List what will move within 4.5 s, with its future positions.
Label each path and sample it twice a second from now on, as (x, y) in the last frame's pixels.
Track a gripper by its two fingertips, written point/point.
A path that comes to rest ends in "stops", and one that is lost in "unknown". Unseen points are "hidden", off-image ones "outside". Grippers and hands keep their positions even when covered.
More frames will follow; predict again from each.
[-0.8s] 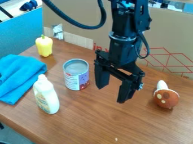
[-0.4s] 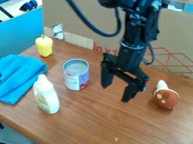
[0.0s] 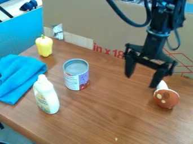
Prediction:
brown and white plush mushroom: (166, 96) (166, 96) (166, 96) (166, 96) (163, 96) (154, 93) (145, 99) (138, 137) (143, 141) (140, 136)
black robot gripper: (128, 77)/(152, 87) (138, 79)/(162, 85) (148, 80)/(172, 82) (149, 85)/(173, 86) (147, 90)/(167, 91) (146, 89)/(159, 89) (137, 93)/(151, 95) (131, 130)/(147, 136) (137, 134)/(152, 141) (127, 126)/(149, 139)

